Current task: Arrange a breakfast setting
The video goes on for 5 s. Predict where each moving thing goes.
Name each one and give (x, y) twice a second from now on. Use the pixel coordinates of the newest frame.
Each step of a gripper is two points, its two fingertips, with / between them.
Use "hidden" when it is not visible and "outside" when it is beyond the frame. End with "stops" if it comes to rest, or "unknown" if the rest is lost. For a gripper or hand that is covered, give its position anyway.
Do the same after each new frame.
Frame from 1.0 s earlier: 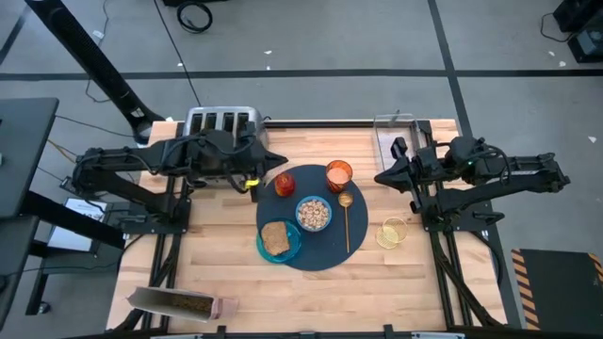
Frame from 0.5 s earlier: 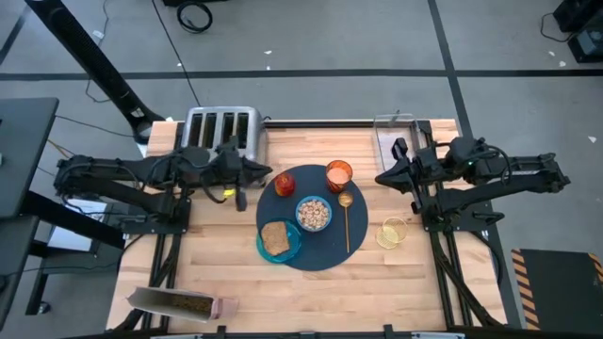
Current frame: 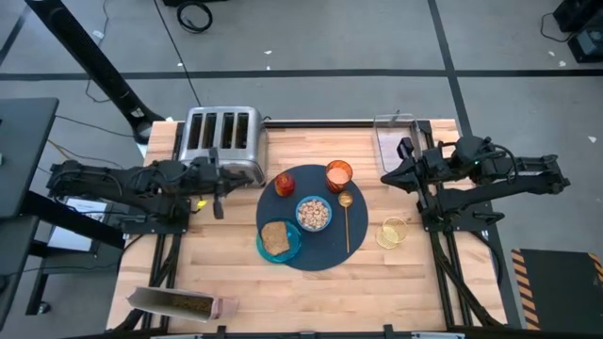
robot's left gripper: (252, 179)/(252, 180) (241, 199)/(241, 200) (239, 207)/(239, 208) (236, 209)/(236, 210) stops
robot's right gripper: (379, 181)/(379, 180) (376, 186)/(375, 185) (379, 185)/(379, 184) (382, 187)/(382, 187) (384, 188)/(384, 187) (380, 192)/(380, 191) (377, 195)/(376, 194) (373, 200)/(373, 199) stops

